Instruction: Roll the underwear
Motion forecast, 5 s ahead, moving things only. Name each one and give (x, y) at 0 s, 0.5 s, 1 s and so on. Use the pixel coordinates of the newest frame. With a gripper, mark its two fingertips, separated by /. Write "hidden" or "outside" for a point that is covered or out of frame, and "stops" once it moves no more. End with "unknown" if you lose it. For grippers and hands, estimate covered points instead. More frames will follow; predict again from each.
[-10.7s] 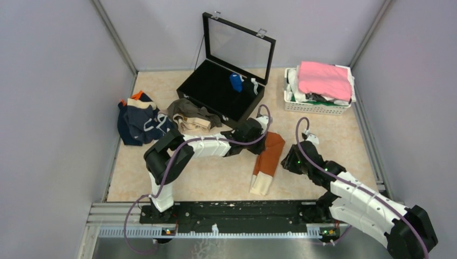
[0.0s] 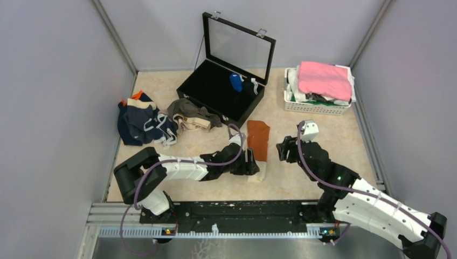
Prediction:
robot's left gripper: (246, 169)/(258, 169) (252, 169)/(254, 169) (249, 169)/(249, 169) (242, 168)/(242, 168) (242, 169)/(242, 169) (244, 169)/(244, 169) (245, 168)/(245, 168) (245, 168)/(245, 168) (240, 169)/(243, 170) (226, 165)/(230, 166) (242, 172)/(242, 172)
robot's right gripper: (278, 144)/(289, 142) (281, 144)/(290, 142) (270, 147)/(280, 141) (258, 175)/(258, 162) (260, 182)/(255, 172) (255, 179)/(250, 171) (251, 180)/(247, 175) (252, 178)/(249, 173) (251, 174)/(251, 174) (246, 175)/(246, 175) (245, 182)/(245, 182)

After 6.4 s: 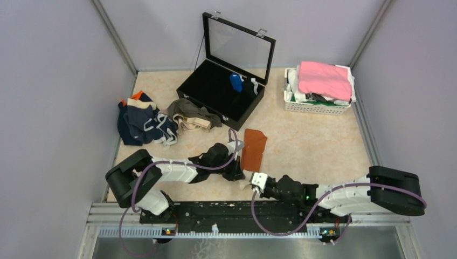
robot's left gripper: (244, 176)/(244, 176) (244, 176)/(244, 176) (245, 175)/(245, 175) (244, 175)/(244, 175) (241, 168)/(241, 168) (236, 181)/(236, 181) (243, 181)/(243, 181) (243, 170)/(243, 170) (239, 169)/(239, 169) (239, 167)/(239, 167) (245, 168)/(245, 168)

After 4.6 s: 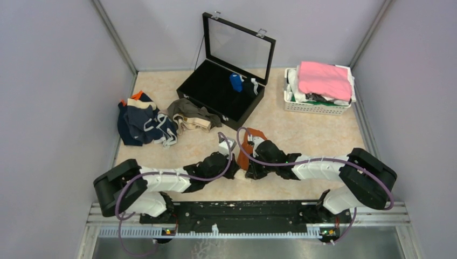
robot's right gripper: (246, 176)/(247, 176) (246, 176)/(247, 176) (246, 176)/(247, 176) (247, 176)/(248, 176) (253, 178)/(256, 177) (262, 171)/(265, 170) (252, 171)/(252, 171) (255, 172)/(255, 172) (255, 163)/(258, 161) (248, 179)/(249, 169) (249, 184)/(248, 173)

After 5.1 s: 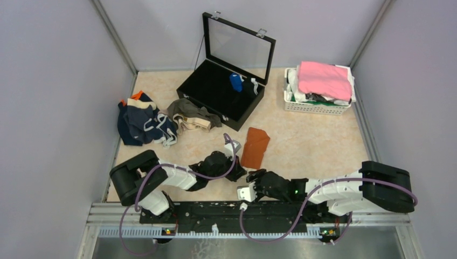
orange underwear with cream waistband: (254, 153) (254, 153) (253, 153) (251, 154) (247, 157) (243, 159) stops
robot's left gripper: (246, 172)/(246, 172) (246, 172)/(246, 172) (246, 171)/(246, 171) (239, 168)/(239, 168) (236, 164)/(236, 164) (235, 180)/(235, 180) (233, 177)/(233, 177) (232, 175)/(232, 175) (232, 176)/(232, 176) (233, 175)/(233, 175) (236, 168)/(236, 168)
robot's right gripper: (250, 183)/(249, 172) (252, 180)/(251, 171) (253, 174)/(253, 174) (251, 175)/(251, 175) (242, 180)/(242, 179) (237, 183)/(237, 182) (237, 184)/(237, 183) (239, 185)/(239, 185) (239, 185)/(239, 184) stops

